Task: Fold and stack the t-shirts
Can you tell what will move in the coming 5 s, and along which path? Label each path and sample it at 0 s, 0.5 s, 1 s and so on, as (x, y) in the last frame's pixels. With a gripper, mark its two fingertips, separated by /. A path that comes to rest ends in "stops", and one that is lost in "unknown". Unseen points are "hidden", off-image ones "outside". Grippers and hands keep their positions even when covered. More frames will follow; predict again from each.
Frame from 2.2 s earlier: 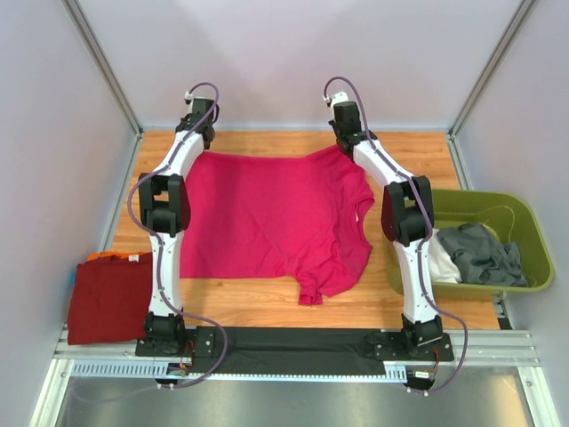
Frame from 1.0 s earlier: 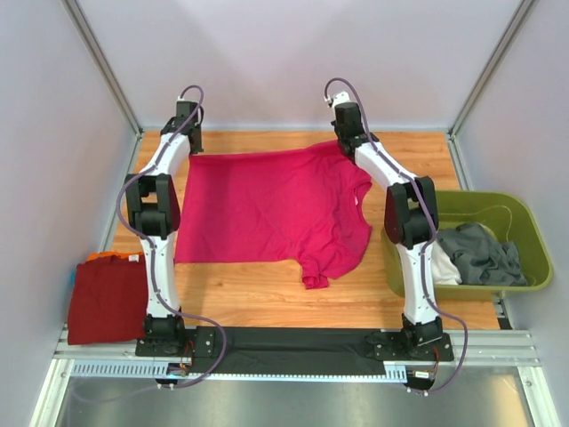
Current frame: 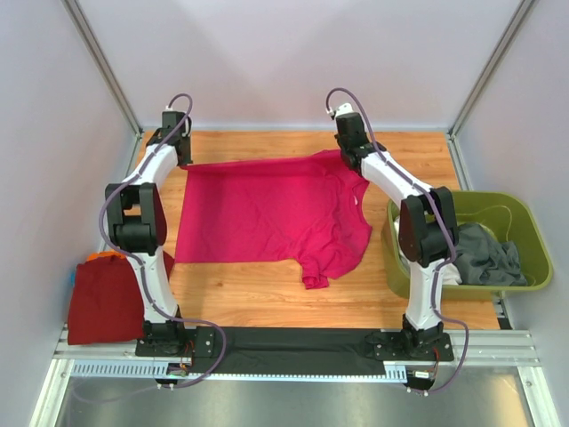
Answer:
robot's left gripper: (179, 163)/(179, 163) (180, 181)/(180, 181) (178, 186)/(178, 186) (179, 188)/(179, 188) (178, 195)/(181, 195) (162, 181)/(185, 180) (220, 169)/(241, 166) (235, 176)/(251, 172) (236, 180)/(253, 175) (239, 180)/(257, 176) (239, 182)/(258, 178)
robot's right gripper: (365, 147)/(365, 147) (366, 172)/(366, 172) (364, 186)/(364, 186) (364, 193)/(364, 193) (361, 198)/(363, 197) (349, 191)/(369, 188) (327, 179)/(345, 180) (320, 192)/(331, 192) (324, 195)/(325, 195) (329, 196)/(329, 196) (318, 218)/(325, 219)

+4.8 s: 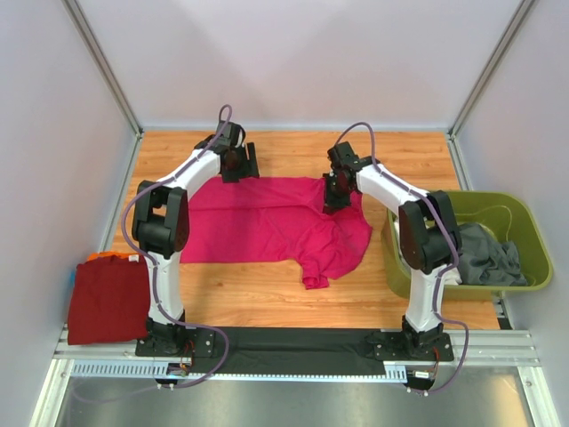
robot's left gripper: (241, 181)/(259, 177) (234, 183)/(254, 179) (240, 179)/(257, 175) (311, 175)/(323, 177) (335, 199)/(345, 203) (335, 202)/(344, 206) (336, 210)/(339, 212) (332, 217)/(332, 217) (330, 223)/(330, 223) (318, 204)/(333, 210) (232, 174)/(247, 167)
robot's right gripper: (325, 212)/(325, 212) (322, 216)/(335, 217) (345, 187)/(351, 188) (354, 202)/(354, 202) (361, 205)/(361, 205) (360, 205)/(360, 205) (361, 203)/(361, 203) (361, 203)/(361, 203) (361, 203)/(361, 203) (353, 185)/(361, 187) (348, 173)/(357, 176)

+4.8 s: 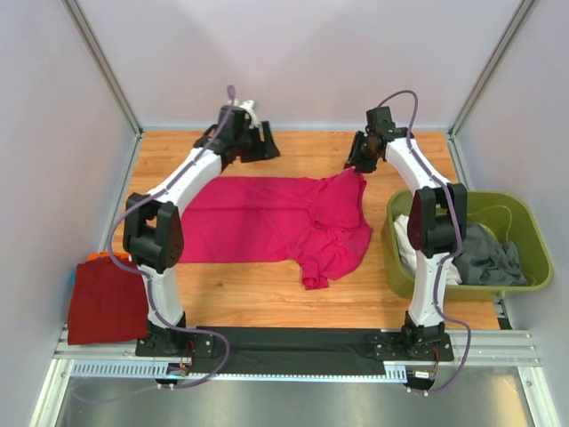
robot's left gripper: (264, 158)/(281, 155) (218, 190)/(231, 183) (212, 194)/(222, 189) (209, 194)/(218, 189) (207, 194)/(215, 189) (202, 180)/(213, 176) (189, 185)/(201, 182) (184, 186)/(196, 184) (185, 185)/(197, 183) stops
robot's right gripper: (346, 168)/(354, 171) (353, 184)/(362, 187) (355, 191)/(358, 192) (359, 200)/(359, 200) (362, 204)/(362, 204) (362, 152)/(370, 155) (367, 174)/(375, 175) (363, 186)/(371, 187) (356, 162)/(376, 163) (365, 155)/(389, 154) (379, 150)/(405, 150)

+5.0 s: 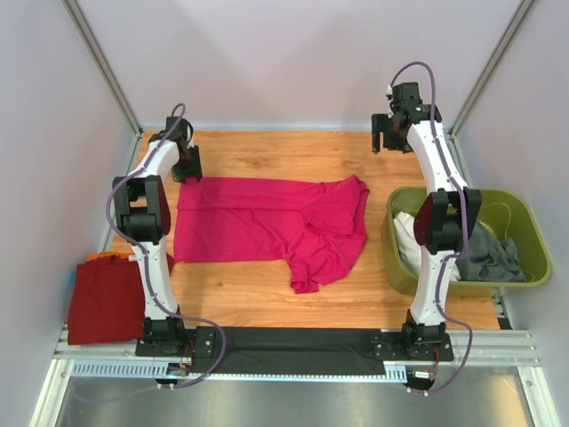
robot's left gripper: (187, 182)/(199, 180) (186, 183)/(199, 181) (186, 183)/(198, 181) (186, 183)/(198, 181) (188, 192)/(198, 190) (185, 195)/(193, 193) (183, 195)/(191, 193) (182, 189)/(191, 188) (184, 182)/(194, 180) (187, 158)/(200, 155) (244, 169)/(257, 167)
robot's right gripper: (378, 152)/(404, 152) (365, 188)/(384, 189) (364, 192)/(379, 194) (365, 186)/(372, 187) (369, 192)/(369, 192) (375, 192)/(375, 192) (378, 193)/(378, 193) (377, 186)/(377, 186) (371, 171)/(371, 171) (353, 158)/(369, 160) (335, 173)/(353, 178)

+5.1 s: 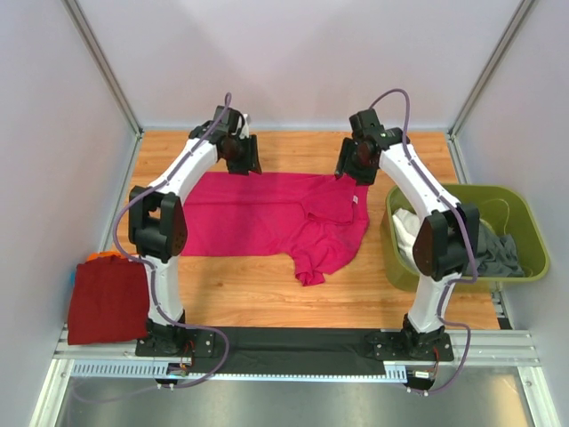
magenta t-shirt: (274, 219) (274, 219) (274, 219) (273, 217) (273, 217) (273, 217) (273, 216) (274, 207) stops
robot's left gripper: (250, 174)/(262, 172) (235, 203)/(246, 200) (213, 233)/(221, 231) (206, 234)/(211, 232) (204, 186)/(210, 184) (208, 186)/(211, 185) (214, 179)/(216, 178) (217, 169)/(219, 167) (216, 165)/(219, 164) (182, 138)/(199, 130) (175, 227)/(194, 214)
robot's right gripper: (339, 179)/(356, 184) (339, 221)/(352, 224) (340, 240)/(344, 241) (336, 231)/(338, 231) (336, 200)/(346, 201) (339, 187)/(339, 187) (337, 182)/(337, 183) (335, 173)/(339, 173) (333, 169)/(339, 170) (321, 127)/(351, 132) (328, 202)/(358, 209)

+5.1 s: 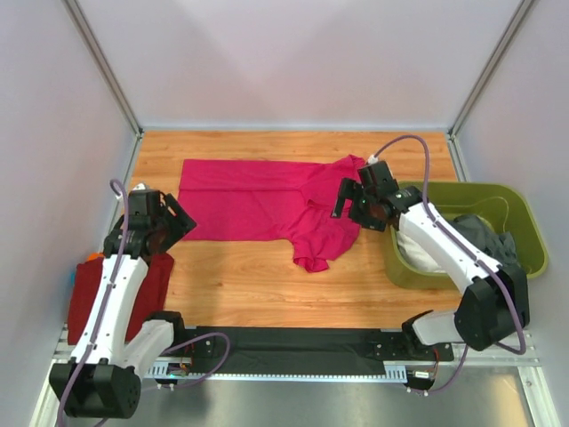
magenta t-shirt: (273, 205) (273, 205) (273, 205) (273, 205) (273, 205) (273, 205) (272, 205) (270, 199) (268, 193) stops
robot's left gripper: (176, 239)/(194, 223) (174, 250)/(186, 235) (168, 244)/(176, 231) (171, 236)/(173, 233) (171, 235)/(171, 235) (170, 236)/(170, 236) (169, 238)/(169, 238) (157, 220)/(157, 220) (155, 203)/(155, 203) (162, 199)/(162, 199) (161, 194)/(161, 194)
robot's right gripper: (332, 217)/(361, 225) (332, 237)/(356, 250) (321, 239)/(346, 253) (317, 252)/(341, 264) (315, 260)/(333, 269) (322, 265)/(330, 269) (328, 263)/(328, 263) (326, 208)/(326, 208) (333, 169)/(333, 169) stops

